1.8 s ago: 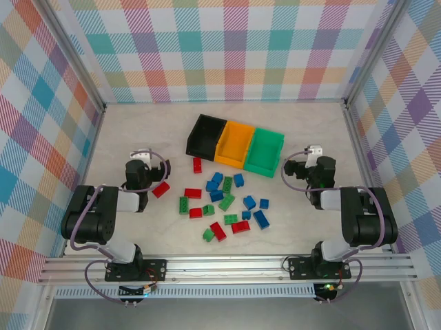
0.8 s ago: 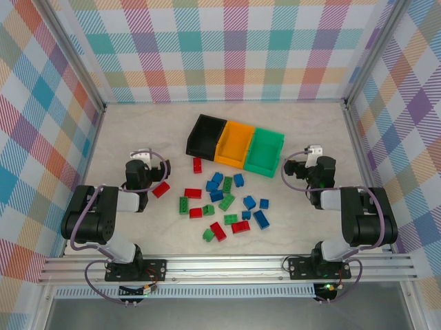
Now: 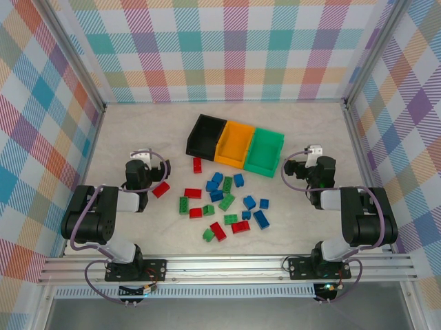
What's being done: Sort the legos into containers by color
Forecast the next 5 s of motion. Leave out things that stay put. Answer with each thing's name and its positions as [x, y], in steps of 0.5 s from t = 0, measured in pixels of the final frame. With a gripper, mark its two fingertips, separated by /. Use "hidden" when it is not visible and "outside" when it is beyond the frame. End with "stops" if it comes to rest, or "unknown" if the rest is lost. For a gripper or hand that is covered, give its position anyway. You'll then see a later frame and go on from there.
small blue lego brick: [212, 186] [212, 186] [212, 186] [212, 186] [212, 186] hidden hidden hidden hidden [207, 133] hidden
robot's left gripper: [142, 162]/[164, 161] [142, 162]/[165, 161] [138, 144]/[160, 137] [183, 188]/[203, 185] [202, 186]/[219, 188] [205, 187]/[220, 190] [208, 185]/[217, 187] [203, 154]/[211, 155] [202, 146]/[218, 147] [210, 171]/[225, 174] [216, 176]/[223, 177]
robot's right gripper: [289, 159]/[311, 158] [289, 156]/[312, 155] [293, 141]/[314, 145] [250, 163]/[270, 163] [258, 167]/[280, 168] stops

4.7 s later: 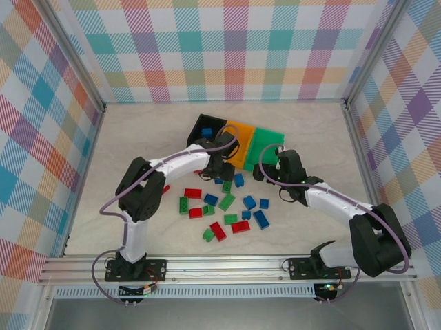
small blue lego brick: [219, 177] hidden hidden hidden [212, 141] [212, 141] [212, 141] [212, 141] [213, 139] stops
medium blue lego brick: [211, 199] [211, 199] [211, 199] [211, 199] [211, 199] [210, 199] [209, 199] [207, 198] [207, 175] [207, 151] [207, 138]
robot's left gripper: [213, 174]/[227, 177] [215, 174]/[221, 175] [201, 128]/[215, 128] [204, 169]/[221, 172] [202, 192]/[218, 196] [206, 194]/[221, 198] [203, 195]/[217, 199] [206, 195]/[212, 197] [211, 149]/[217, 150] [207, 145]/[222, 147] [226, 174]/[241, 177]

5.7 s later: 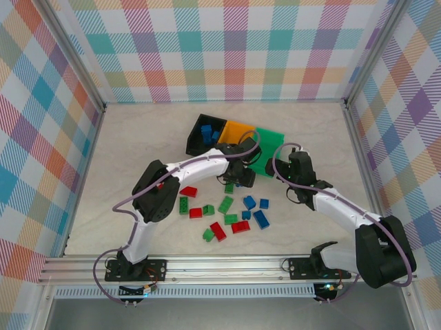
small blue lego brick: [239, 180] [239, 181] [236, 177] [231, 174] [224, 175] [224, 175] hidden hidden hidden [198, 146] [198, 146]
long green lego brick: [229, 185] [231, 184] [228, 183] [223, 183] [212, 188] [212, 188] [212, 188] [212, 188] [212, 188] hidden hidden
robot's left gripper: [235, 180]/[248, 183] [236, 179]/[246, 182] [239, 177]/[245, 179] [229, 161]/[233, 162] [211, 145]/[224, 147] [217, 171]/[233, 174] [221, 175]/[227, 176] [196, 129]/[212, 129] [219, 173]/[235, 178] [240, 199]/[255, 209] [241, 196]/[254, 208]

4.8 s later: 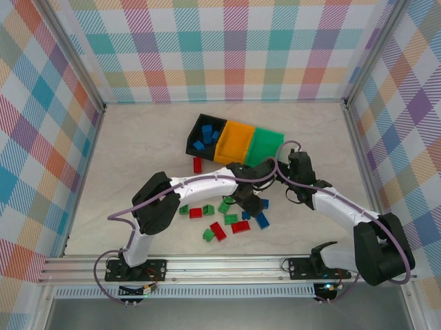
small blue lego brick: [246, 215] [246, 215] [246, 215] [246, 215] [246, 215] [246, 215] hidden hidden hidden hidden [203, 133]
robot's left gripper: [240, 198]/[253, 210] [240, 197]/[251, 207] [242, 199]/[250, 206] [207, 149]/[217, 152] [203, 136]/[219, 137] [238, 198]/[250, 207] [242, 210]/[252, 221] [243, 210]/[251, 218] [237, 198]/[241, 201] [203, 136]/[208, 136] [213, 145]/[228, 148]

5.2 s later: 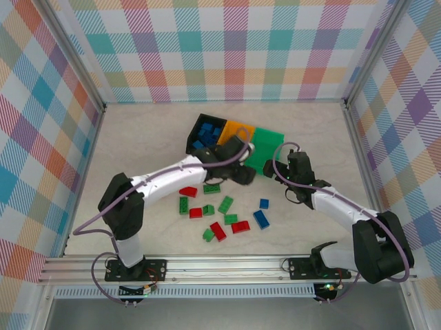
small blue lego brick: [264, 204] hidden hidden hidden hidden hidden [210, 139] [211, 139] [211, 139] [211, 139] hidden
robot's left gripper: [236, 168]/[250, 175] [252, 199]/[264, 208] [257, 196]/[270, 204] [256, 200]/[262, 204] [235, 173]/[242, 176] [209, 126]/[216, 127] [210, 142]/[223, 146] [250, 193]/[262, 205] [252, 213]/[265, 228] [253, 213]/[264, 228] [251, 212]/[261, 223]

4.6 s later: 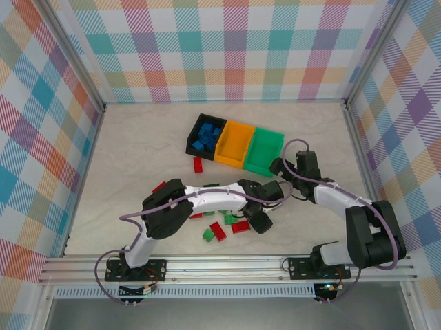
long green lego brick: [225, 205] [225, 205] [225, 205] [225, 205] [225, 205] [225, 205] [225, 205] [225, 205] [221, 203] [219, 193] [227, 171]
robot's left gripper: [253, 214]/[262, 227] [248, 206]/[258, 216] [209, 151]/[223, 155] [200, 134]/[217, 133] [181, 150]/[204, 147] [162, 162]/[186, 158] [162, 166]/[184, 161] [160, 165]/[183, 161] [161, 167]/[184, 163] [158, 167]/[182, 163] [157, 169]/[180, 164]
robot's right gripper: [274, 166]/[292, 177] [274, 166]/[292, 177] [274, 166]/[292, 177] [274, 166]/[292, 177] [272, 167]/[290, 178] [263, 167]/[283, 174] [245, 192]/[265, 192] [219, 204]/[238, 199] [215, 204]/[229, 201] [211, 203]/[222, 201] [216, 196]/[221, 195]

